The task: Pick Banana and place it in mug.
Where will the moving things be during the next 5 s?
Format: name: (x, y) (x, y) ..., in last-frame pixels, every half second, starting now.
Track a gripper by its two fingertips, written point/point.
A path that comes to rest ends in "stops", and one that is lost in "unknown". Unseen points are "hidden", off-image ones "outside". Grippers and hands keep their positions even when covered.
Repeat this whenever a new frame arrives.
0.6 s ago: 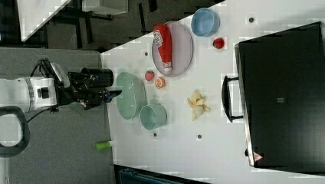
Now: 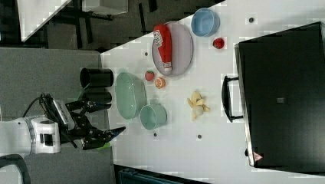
peeled plush banana: (198, 106) (198, 106) (198, 106) (197, 105) (195, 103) (192, 101) (161, 97) (126, 94) (128, 100) (132, 107) (136, 114)
black robot gripper: (125, 128)/(111, 105) (151, 121)/(141, 106) (176, 115)/(170, 107) (199, 110)/(196, 108) (199, 108)/(196, 106) (199, 105)/(196, 104) (170, 103)/(167, 101) (136, 100)/(133, 98) (138, 107)/(135, 105) (140, 115)/(138, 113) (143, 122)/(140, 120)

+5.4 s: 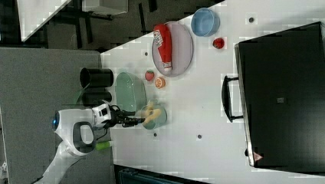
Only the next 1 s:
black robot gripper: (145, 120)/(136, 113) (132, 113)/(120, 105) (120, 111)/(108, 97)

